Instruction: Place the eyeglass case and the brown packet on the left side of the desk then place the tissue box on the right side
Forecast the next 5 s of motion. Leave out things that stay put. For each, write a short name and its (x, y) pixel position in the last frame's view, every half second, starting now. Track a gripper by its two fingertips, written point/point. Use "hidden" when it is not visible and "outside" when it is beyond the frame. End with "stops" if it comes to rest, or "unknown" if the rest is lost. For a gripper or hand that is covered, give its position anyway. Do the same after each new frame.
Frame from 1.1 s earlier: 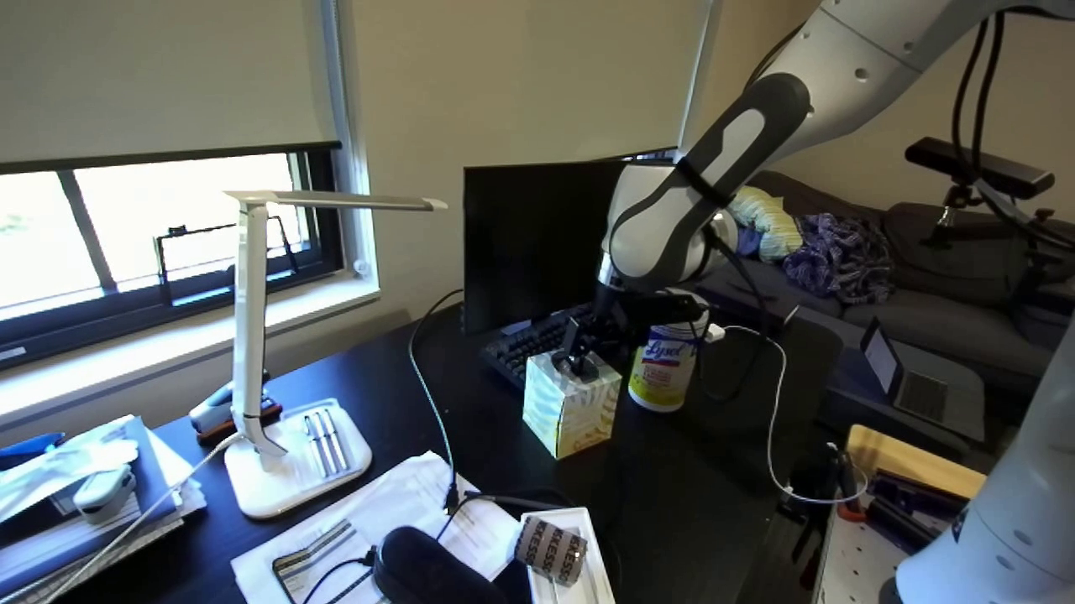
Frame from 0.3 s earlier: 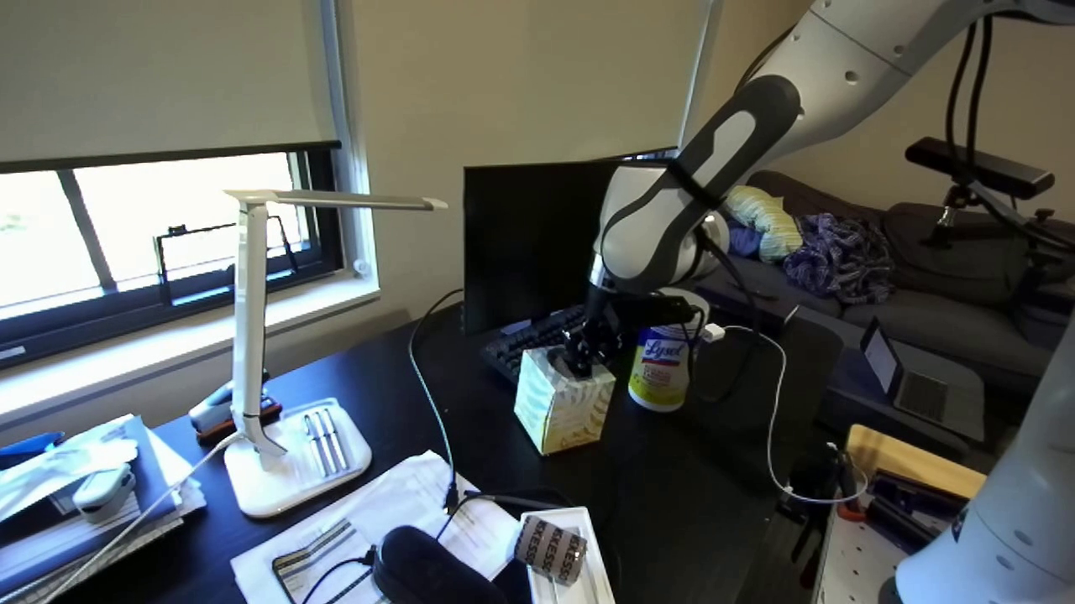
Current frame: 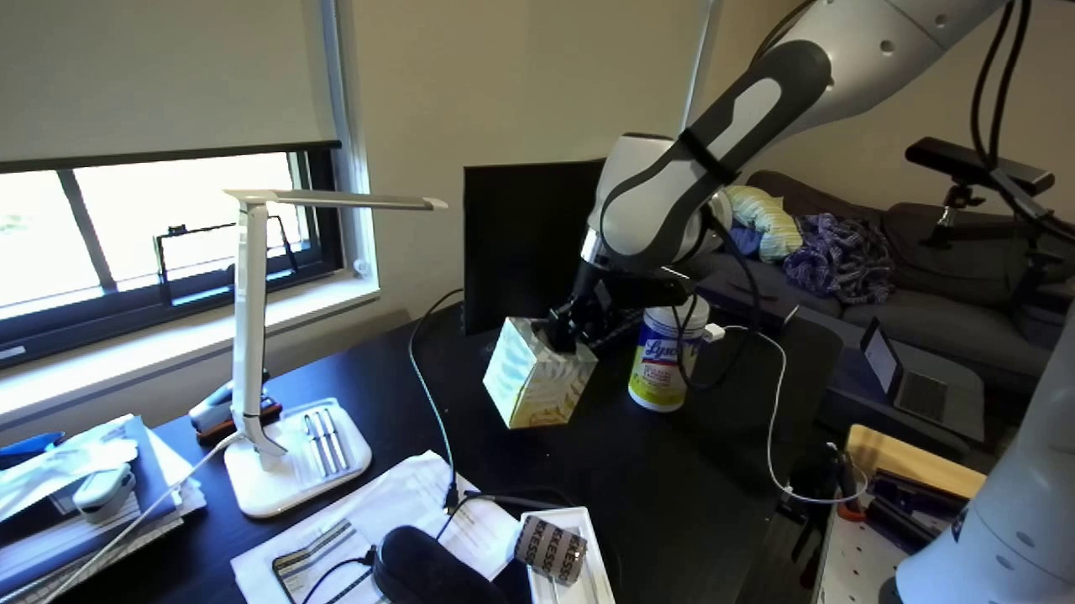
patterned tissue box: (539, 372) (539, 299) (616, 223) (618, 233) (668, 244) (722, 256) (754, 280) (776, 283) (789, 301) (802, 320) (797, 340)
robot gripper: (556, 349)/(566, 344) (558, 275)/(568, 272) (640, 201)/(652, 205) (642, 208)/(653, 213) (689, 220)/(702, 222) (739, 232)/(754, 233) (778, 248)/(793, 252) (803, 253)/(816, 258) (814, 270)/(828, 275) (825, 287)/(840, 292) (819, 307)/(836, 312)

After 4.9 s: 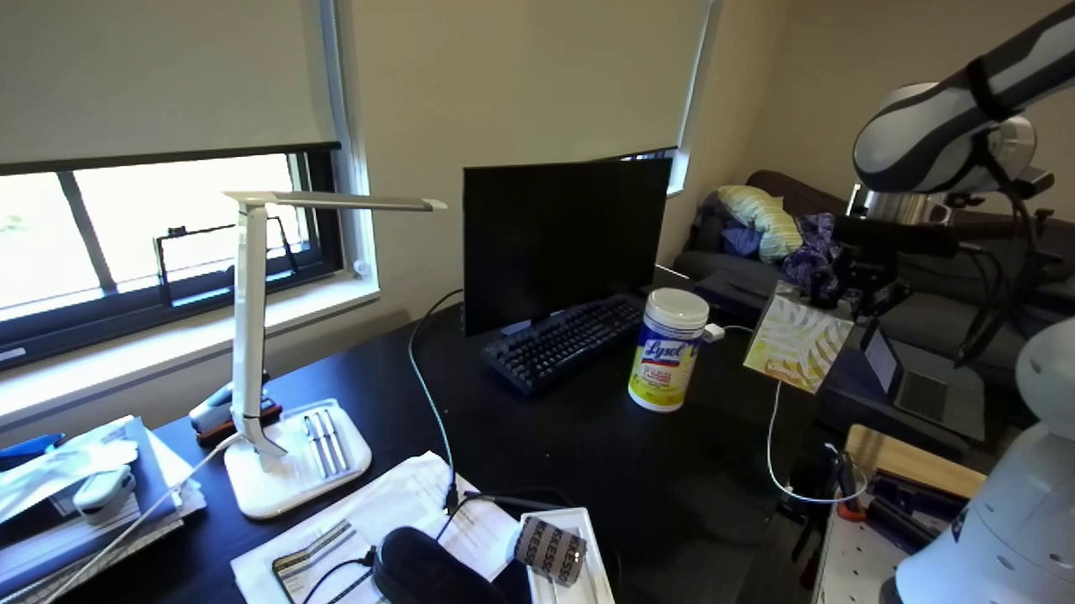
patterned tissue box: (798, 339) (793, 347) (786, 360) (773, 377) (767, 387) stops
robot gripper: (820, 305)/(836, 310) (815, 315)/(832, 320) (807, 330)/(824, 335) (793, 349)/(809, 354) (784, 359)/(810, 366) (782, 362)/(825, 372) (778, 350)/(841, 371) (780, 329)/(846, 356) (768, 328)/(839, 346) (740, 320)/(804, 333) (772, 323)/(798, 307)

